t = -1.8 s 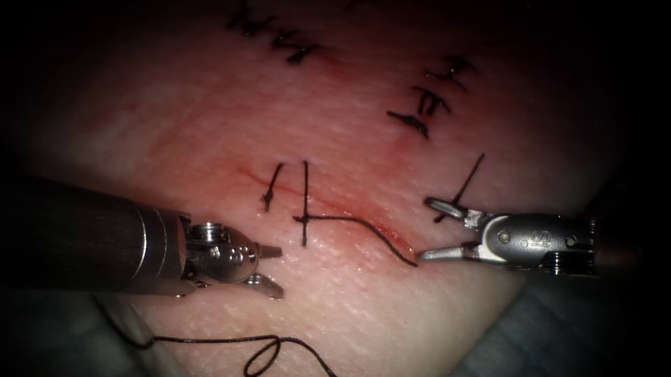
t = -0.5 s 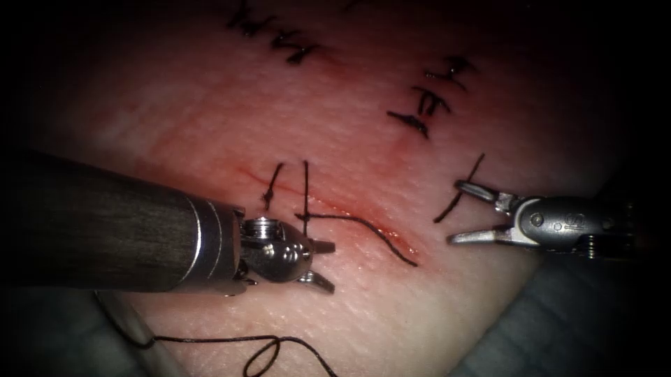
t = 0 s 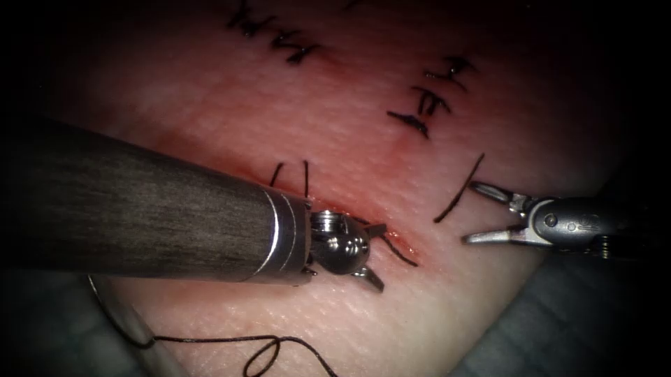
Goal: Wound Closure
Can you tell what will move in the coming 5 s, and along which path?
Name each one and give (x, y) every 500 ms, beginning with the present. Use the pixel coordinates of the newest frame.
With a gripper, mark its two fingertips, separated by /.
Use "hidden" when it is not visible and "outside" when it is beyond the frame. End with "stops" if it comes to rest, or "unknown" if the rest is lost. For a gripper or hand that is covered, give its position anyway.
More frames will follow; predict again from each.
short black suture tail: (375, 234) (375, 234) (375, 235) (374, 237) (365, 240) (347, 248) (329, 253) (310, 258) stops
left gripper: (386, 227)/(382, 290) (424, 224)/(418, 288) (419, 247)/(415, 281) (414, 266)/(411, 276) (401, 270)/(399, 280) (374, 279)/(372, 292) (353, 283)/(351, 297) (331, 287)/(329, 302) (332, 284)/(330, 300) stops
right gripper: (471, 185)/(462, 240) (478, 186)/(472, 242) (481, 190)/(474, 245) (483, 193)/(475, 248) (479, 194)/(471, 248) (453, 195)/(447, 250) (403, 201)/(399, 257) (353, 206)/(352, 263) (311, 206)/(312, 262) (276, 206)/(279, 261) (255, 206)/(262, 261)

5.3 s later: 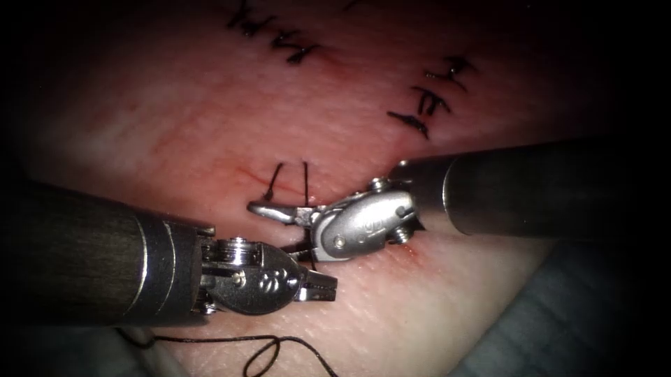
short black suture tail: (313, 253) (313, 258) (315, 260) (311, 261) (306, 262) (304, 264) (304, 266) (293, 269) (259, 267) (220, 250) (195, 228)
left gripper: (338, 281)/(335, 297) (337, 285)/(335, 302) (336, 288)/(334, 304) (334, 289)/(332, 305) (332, 291)/(330, 306) (331, 292)/(329, 308) (331, 292)/(329, 308) (321, 295)/(319, 311) (287, 294)/(285, 310) (245, 273)/(244, 288) (219, 237)/(219, 250)
right gripper: (247, 206)/(257, 261) (251, 217)/(254, 248) (265, 203)/(260, 244) (281, 191)/(273, 249) (271, 191)/(263, 250) (246, 192)/(240, 250) (248, 204)/(244, 234) (265, 205)/(261, 238) (323, 190)/(315, 248) (399, 187)/(387, 245) (429, 192)/(416, 249)

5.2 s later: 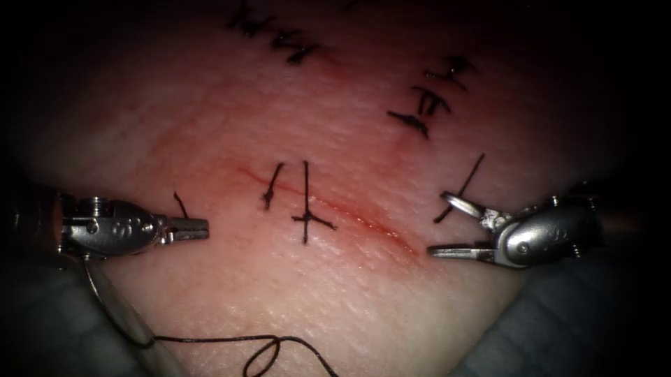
short black suture tail: (185, 219) (180, 220) (170, 214) (164, 210) stops
left gripper: (209, 223)/(209, 235) (189, 209)/(195, 259) (160, 191)/(168, 256) (135, 158)/(144, 231) (152, 164)/(161, 235) (194, 191)/(198, 250) (207, 195)/(207, 262) (215, 204)/(212, 278) (233, 254)/(231, 318) (252, 305)/(250, 358) (270, 320)/(268, 351)
right gripper: (441, 195)/(428, 251) (444, 197)/(430, 254) (442, 199)/(428, 256) (440, 199)/(425, 256) (437, 191)/(428, 250) (432, 193)/(430, 254) (428, 191)/(427, 254) (424, 190)/(423, 254) (419, 197)/(418, 261) (414, 205)/(413, 268) (414, 212)/(413, 274)

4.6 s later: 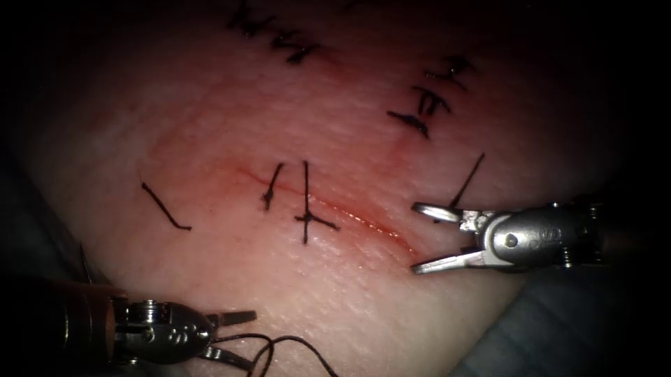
curved suture needle: (106, 313) hidden hidden (197, 320) (316, 315) (319, 292) (316, 274) (311, 275) (308, 274) (312, 263) (315, 254)
long black suture thread: (257, 352) (266, 349) (285, 323) (321, 268) (352, 233) (361, 224) (352, 224) (329, 234) (324, 242) (317, 236) (311, 231)
left gripper: (256, 315)/(254, 367) (273, 321)/(271, 348) (299, 290)/(297, 303) (336, 208)/(335, 221) (371, 142)/(370, 155) (381, 116)/(383, 140) (374, 69)/(390, 160) (354, 70)/(353, 171) (309, 89)/(317, 178) (228, 102)/(247, 192) (161, 118)/(189, 208)
right gripper: (413, 206)/(412, 269) (414, 213)/(413, 276) (417, 218)/(417, 280) (428, 223)/(428, 284) (437, 229)/(437, 288) (443, 235)/(443, 295) (440, 243)/(439, 302) (438, 247)/(437, 307) (436, 257)/(436, 316) (430, 258)/(429, 318) (425, 257)/(424, 318)

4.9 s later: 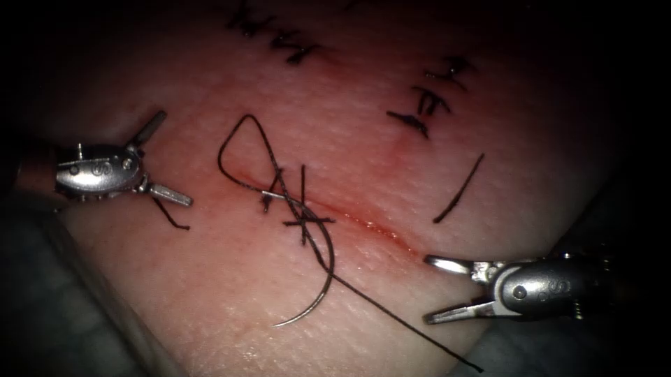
curved suture needle: (315, 254) (315, 254) (315, 254) (315, 254) (315, 255) (315, 260) (301, 257) (226, 209) (243, 191) (287, 183) (331, 176)
long black suture thread: (311, 231) (311, 231) (311, 231) (311, 231) (311, 231) (311, 231) (316, 224) (298, 198) (311, 178) (332, 162) (353, 146)
left gripper: (164, 113)/(191, 203) (152, 139)/(181, 227) (213, 254)/(241, 353) (256, 260)/(283, 356) (294, 269)/(318, 354) (310, 291)/(325, 335) (283, 309)/(288, 330) (200, 270)/(207, 288) (216, 256)/(224, 274) (260, 250)/(268, 269) (303, 245)/(312, 264)
right gripper: (425, 259)/(424, 319) (425, 251)/(424, 311) (428, 244)/(427, 305) (432, 231)/(431, 293) (435, 222)/(435, 285) (435, 230)/(434, 292) (435, 233)/(434, 295) (428, 230)/(427, 292) (405, 195)/(398, 258) (378, 151)/(365, 216) (351, 108)/(331, 175)

